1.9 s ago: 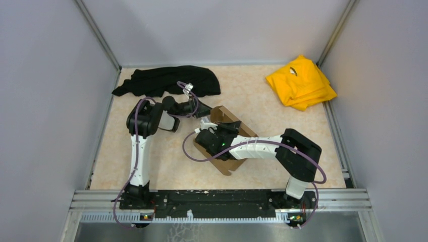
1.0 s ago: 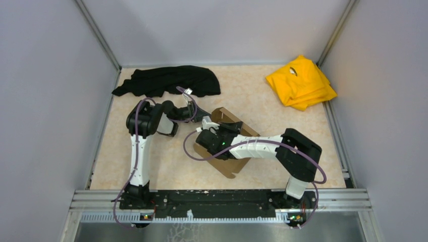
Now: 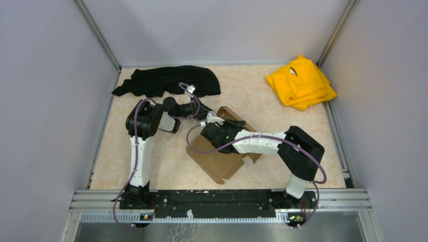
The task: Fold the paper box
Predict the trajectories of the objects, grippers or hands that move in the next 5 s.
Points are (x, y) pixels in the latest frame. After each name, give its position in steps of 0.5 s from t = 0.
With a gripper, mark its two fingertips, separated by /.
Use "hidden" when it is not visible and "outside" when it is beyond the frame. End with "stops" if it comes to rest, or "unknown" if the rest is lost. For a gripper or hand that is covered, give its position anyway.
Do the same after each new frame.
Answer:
robot's left gripper: (215, 113)/(215, 115) (215, 116)/(215, 119) (214, 119)/(215, 122) (212, 121)/(213, 124) (211, 123)/(211, 125) (210, 123)/(210, 125) (210, 123)/(211, 125) (210, 124)/(212, 127) (212, 122)/(214, 126) (213, 119)/(216, 123) (214, 118)/(216, 120)
robot's right gripper: (244, 121)/(244, 121) (244, 121)/(244, 121) (240, 123)/(240, 123) (239, 122)/(239, 122) (237, 123)/(237, 123) stops

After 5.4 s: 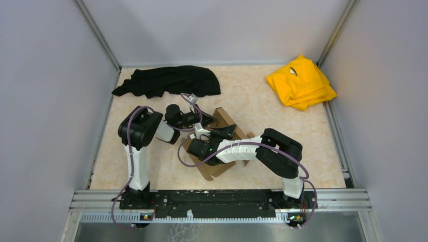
brown cardboard box: (217, 143) (215, 143) (215, 142) (217, 139) (226, 136) (222, 141) (222, 146) stops
robot's left gripper: (215, 118)/(215, 118) (215, 118)/(215, 118) (214, 118)/(215, 119) (217, 116)/(218, 117) (214, 119)/(215, 120) (205, 127)/(205, 127) (204, 122)/(204, 122) (204, 121)/(204, 121) (206, 122)/(206, 122) (203, 127)/(203, 127) (203, 130)/(203, 130)
robot's right gripper: (234, 125)/(234, 125) (234, 125)/(234, 125) (234, 126)/(234, 126) (235, 126)/(237, 124) (240, 125)/(243, 122) (243, 125)/(247, 123) (243, 127)/(248, 124) (245, 127)/(250, 124) (247, 125)/(252, 123) (238, 132)/(243, 130) (226, 136)/(230, 134)

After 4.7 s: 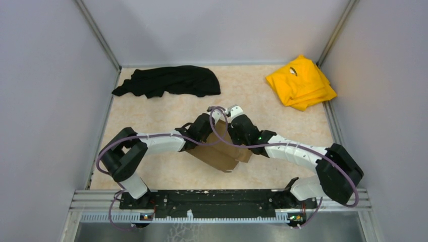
brown cardboard box: (221, 146) (223, 143) (223, 140) (222, 139) (218, 142) (213, 145) (210, 147) (210, 144) (213, 141) (212, 142) (211, 138)
robot's left gripper: (203, 130)/(204, 130) (203, 129)/(203, 129) (204, 126)/(204, 126) (203, 125)/(203, 125) (200, 126)/(200, 126) (196, 125)/(196, 125) (194, 124)/(194, 124) (193, 123)/(194, 123) (193, 122)/(193, 122) (189, 130)/(189, 130) (190, 134)/(191, 134)
robot's right gripper: (232, 136)/(236, 133) (225, 137)/(230, 135) (225, 141)/(229, 139) (224, 140)/(229, 139) (227, 136)/(232, 134) (238, 129)/(245, 127) (243, 129)/(251, 128) (245, 128)/(257, 126) (257, 120)/(264, 121) (251, 133)/(253, 133) (249, 138)/(252, 139)

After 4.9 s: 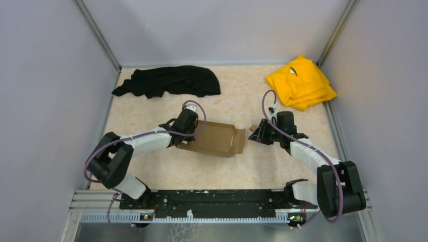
brown cardboard box: (211, 138) (211, 138) (211, 137) (211, 137) (211, 136) (212, 135) (212, 135) (212, 133) (213, 133) (215, 132) (219, 132)
robot's left gripper: (190, 134)/(191, 134) (191, 133)/(191, 133) (192, 133)/(192, 133) (192, 133)/(192, 133) (194, 132)/(194, 132) (196, 131)/(196, 131) (196, 130)/(197, 130) (197, 130)/(197, 130) (197, 130)/(197, 130) (198, 131)/(198, 131) (198, 135)/(202, 136)
robot's right gripper: (249, 137)/(252, 138) (249, 139)/(252, 139) (247, 140)/(249, 141) (241, 138)/(244, 139) (238, 137)/(240, 138) (238, 136)/(240, 137) (237, 135)/(240, 136) (234, 135)/(238, 136) (234, 134)/(237, 135) (235, 133)/(238, 133) (236, 130)/(239, 130)

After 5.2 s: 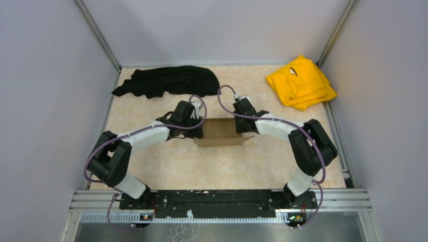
brown cardboard box: (220, 132) (221, 134) (224, 139) (222, 149) (214, 154) (209, 151) (210, 151) (212, 152) (213, 151) (209, 149) (208, 148)
robot's left gripper: (199, 135)/(204, 136) (198, 126)/(204, 127) (187, 118)/(195, 119) (177, 118)/(186, 118) (175, 120)/(184, 120) (164, 120)/(172, 117) (166, 122)/(174, 119) stops
robot's right gripper: (237, 129)/(240, 129) (239, 129)/(241, 129) (246, 132)/(247, 131) (232, 128)/(232, 127) (219, 130)/(219, 130) (222, 131)/(222, 131) (220, 130)/(220, 129) (218, 127)/(218, 127) (219, 126)/(219, 125) (213, 127)/(213, 125) (204, 121)/(207, 114)

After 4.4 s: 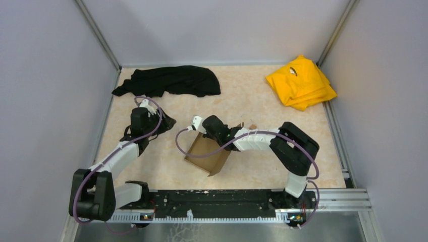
brown cardboard box: (209, 150) (208, 148) (207, 147) (208, 146) (208, 146) (209, 144) (211, 142) (214, 142) (222, 141) (235, 136) (233, 136)
robot's left gripper: (167, 124)/(175, 120) (168, 124)/(175, 121) (168, 125)/(176, 122) (171, 125)/(178, 122) (180, 131)/(188, 130) (183, 139)/(190, 138) (188, 143)/(195, 142) (188, 147)/(196, 147) (199, 154)/(206, 154) (219, 153)/(227, 154) (214, 154)/(222, 155)
robot's right gripper: (216, 128)/(217, 127) (205, 122)/(207, 117) (205, 101)/(214, 93) (244, 120)/(261, 117) (236, 148)/(251, 149) (221, 142)/(232, 146) (212, 125)/(223, 129) (225, 105)/(235, 107) (251, 139)/(263, 141) (257, 145)/(269, 150) (252, 142)/(263, 148)

